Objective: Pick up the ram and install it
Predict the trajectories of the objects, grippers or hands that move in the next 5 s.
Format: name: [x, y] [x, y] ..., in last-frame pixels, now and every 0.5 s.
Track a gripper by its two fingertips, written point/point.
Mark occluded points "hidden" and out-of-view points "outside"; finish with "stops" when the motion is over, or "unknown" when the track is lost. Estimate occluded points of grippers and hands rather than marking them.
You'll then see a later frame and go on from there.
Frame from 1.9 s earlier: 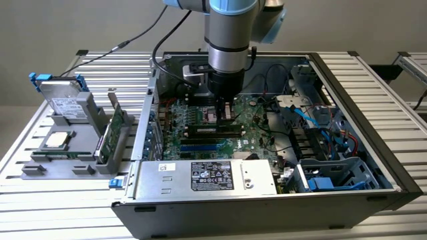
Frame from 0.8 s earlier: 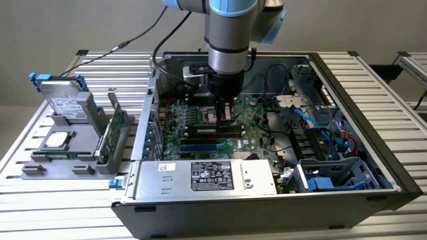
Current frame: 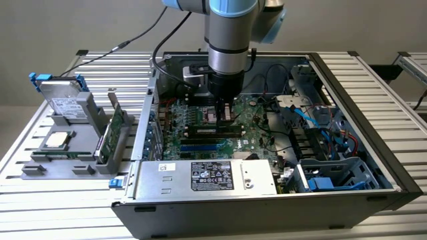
gripper: [220, 130]/[220, 130] [220, 130]/[220, 131] [220, 130]/[220, 131] [220, 130]/[220, 131] [220, 129]/[220, 132] [219, 125]/[221, 133] [219, 120]/[221, 130] [218, 119]/[220, 129] [218, 121]/[219, 127] stops

